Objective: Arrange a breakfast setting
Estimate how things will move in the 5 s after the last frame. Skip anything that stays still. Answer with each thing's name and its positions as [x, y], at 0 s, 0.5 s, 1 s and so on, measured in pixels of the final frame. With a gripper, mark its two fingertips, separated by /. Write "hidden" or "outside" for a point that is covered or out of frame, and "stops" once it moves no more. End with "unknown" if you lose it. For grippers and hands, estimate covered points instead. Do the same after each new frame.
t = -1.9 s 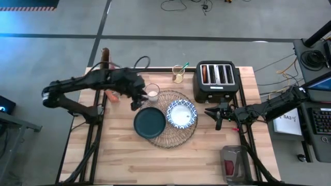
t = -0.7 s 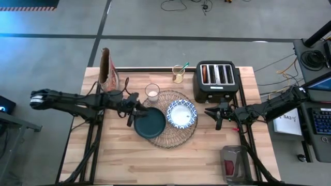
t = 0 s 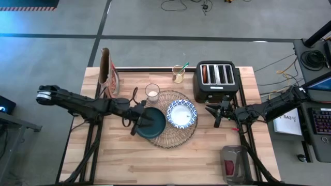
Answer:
orange cereal bag: [109, 76] [109, 76] [109, 76] [109, 76] [109, 76] [109, 76] [109, 76] [109, 76] [111, 75] [117, 76] [124, 73]
robot's left gripper: [155, 122]/[154, 126] [151, 120]/[151, 124] [145, 117]/[146, 120] [126, 112]/[129, 115] [111, 110]/[115, 112] [106, 102]/[116, 104] [104, 92]/[115, 92] [105, 90]/[115, 89] [111, 91]/[112, 91] [113, 86]/[113, 86] [118, 77]/[118, 77]
robot's right gripper: [205, 108]/[206, 106] [221, 89]/[223, 88] stops

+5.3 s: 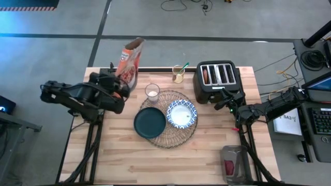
orange cereal bag: [128, 70] [141, 84] [152, 102] [148, 114] [150, 119] [157, 122] [164, 123] [164, 122] [164, 122] [163, 126] [164, 127]
robot's left gripper: [120, 75]/[120, 75] [130, 84]/[130, 84] [139, 101]/[139, 101] [143, 112]/[143, 112] [146, 116]/[146, 116] [151, 118]/[151, 118] [159, 120]/[159, 120] [159, 115]/[159, 115] [158, 118]/[158, 118] [158, 123]/[158, 123] [159, 125]/[159, 125]

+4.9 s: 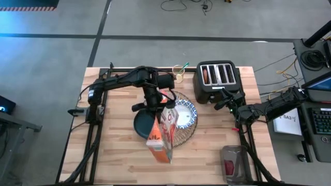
orange cereal bag: [163, 127] [165, 128] [169, 126] [172, 124] [173, 124] [174, 121] [176, 119] [176, 119] [175, 119] [174, 121] [173, 123]
robot's left gripper: [158, 124]/[158, 124] [162, 121]/[162, 121] [165, 116]/[165, 116] [167, 114]/[167, 114] [167, 113]/[167, 113] [167, 110]/[167, 110] [167, 103]/[167, 103] [167, 102]/[167, 102] [167, 102]/[167, 102] [167, 104]/[167, 103] [165, 110]/[165, 110]

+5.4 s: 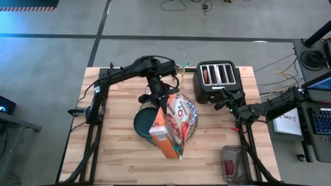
orange cereal bag: [172, 125] [168, 121] [154, 117] [148, 114] [138, 113] [130, 110] [126, 103] [124, 98] [121, 89] [118, 83] [114, 79]
robot's left gripper: [164, 115]/[164, 114] [159, 117]/[159, 117] [145, 118]/[145, 118] [138, 115]/[138, 115] [129, 114]/[129, 114] [120, 111]/[120, 111] [116, 101]/[116, 101] [114, 101]/[114, 101] [111, 94]/[111, 94] [110, 81]/[110, 81] [112, 84]/[112, 84]

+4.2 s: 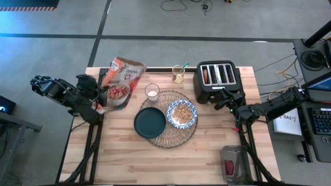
orange cereal bag: [120, 85] [116, 81] [113, 78] [110, 75] stops
robot's left gripper: [110, 87]/[110, 87] [110, 81]/[110, 81] [112, 85]/[112, 85] [109, 85]/[109, 85] [109, 87]/[110, 87] [107, 89]/[111, 88] [110, 97]/[115, 97] [117, 102]/[122, 103] [125, 103]/[130, 104] [128, 101]/[134, 103] [129, 100]/[134, 103]

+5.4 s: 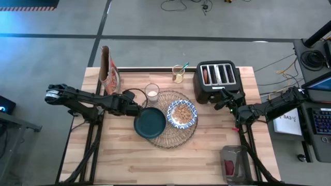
robot's right gripper: [219, 90]/[221, 89] [219, 90]/[221, 89] [214, 94]/[216, 92] [211, 95]/[213, 94] [207, 97]/[208, 95] [208, 101]/[209, 100] [208, 89]/[212, 87] [210, 80]/[215, 78] [205, 73]/[211, 71] [200, 72]/[205, 70] [202, 69]/[207, 68]

